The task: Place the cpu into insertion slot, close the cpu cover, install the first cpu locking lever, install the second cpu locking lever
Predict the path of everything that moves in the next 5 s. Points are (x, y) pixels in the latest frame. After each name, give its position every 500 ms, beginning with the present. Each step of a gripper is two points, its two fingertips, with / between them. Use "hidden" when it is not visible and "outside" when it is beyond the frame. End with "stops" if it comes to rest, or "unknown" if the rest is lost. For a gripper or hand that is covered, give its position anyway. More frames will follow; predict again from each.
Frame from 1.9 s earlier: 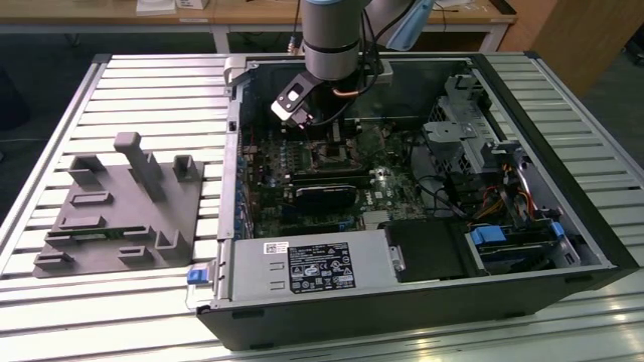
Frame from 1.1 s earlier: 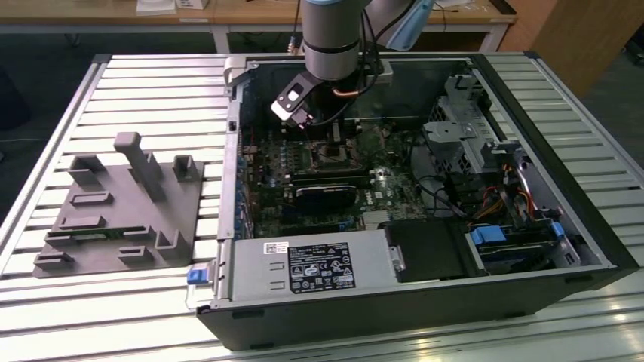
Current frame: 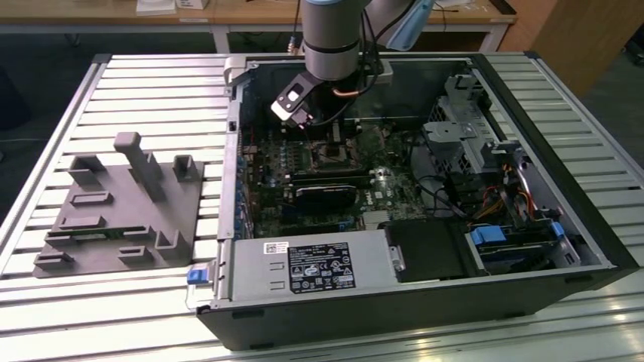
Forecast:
gripper: (334, 158)/(334, 158) (334, 155)/(334, 155) (334, 150)/(334, 150) (335, 144)/(335, 144) (336, 141)/(336, 141) (336, 141)/(336, 141) (336, 141)/(336, 141) (336, 141)/(336, 141) (336, 137)/(336, 137) (337, 132)/(337, 132) (337, 131)/(337, 131)

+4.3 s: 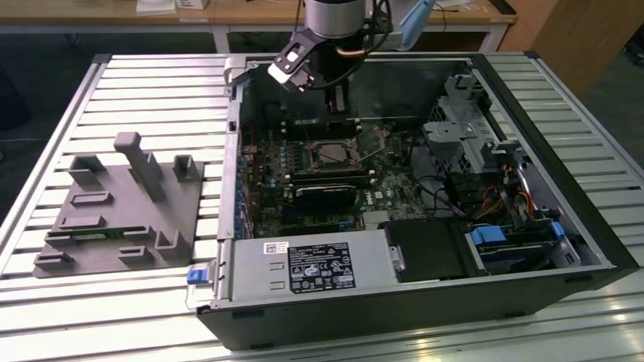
gripper: (336, 134)/(336, 134) (337, 131)/(337, 131) (338, 131)/(338, 131) (342, 131)/(342, 131) (348, 130)/(348, 130) (354, 130)/(354, 130) (360, 130)/(360, 130) (366, 129)/(366, 129) (377, 128)/(377, 128) (386, 128)/(386, 128) (390, 131)/(390, 130)

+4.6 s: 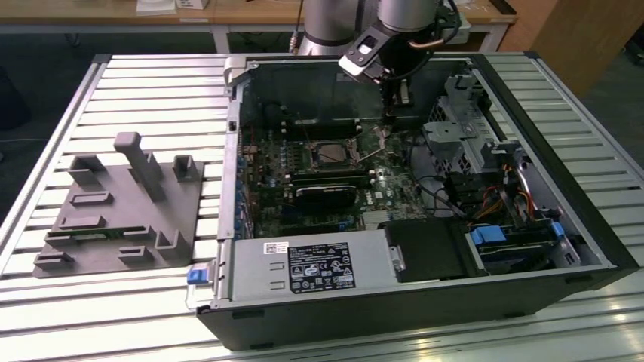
gripper: (387, 128)/(387, 128) (391, 131)/(391, 131) (392, 134)/(392, 134) (392, 138)/(391, 138) (392, 140)/(391, 140) (391, 142)/(391, 142) (391, 142)/(391, 142) (387, 142)/(387, 142) (381, 143)/(381, 143) stops

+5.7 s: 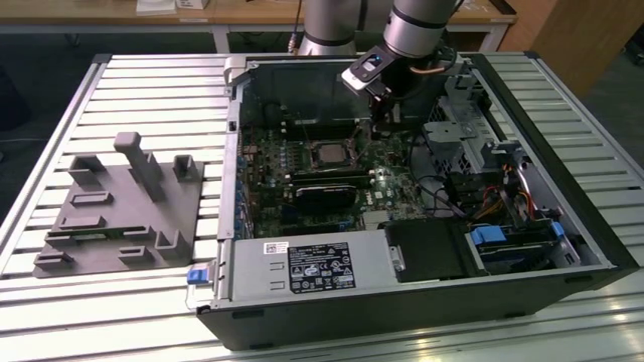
metal cpu cover frame: (360, 139) (358, 139) (355, 139) (351, 139) (343, 143) (335, 149) stops
gripper: (372, 143)/(372, 143) (368, 142)/(368, 142) (365, 141)/(364, 141) (359, 141)/(359, 141) (355, 141)/(355, 141) (355, 142)/(355, 141) (354, 143)/(354, 143) (350, 145)/(350, 144) (344, 146)/(344, 146) (339, 148)/(339, 148) (335, 151)/(335, 150)

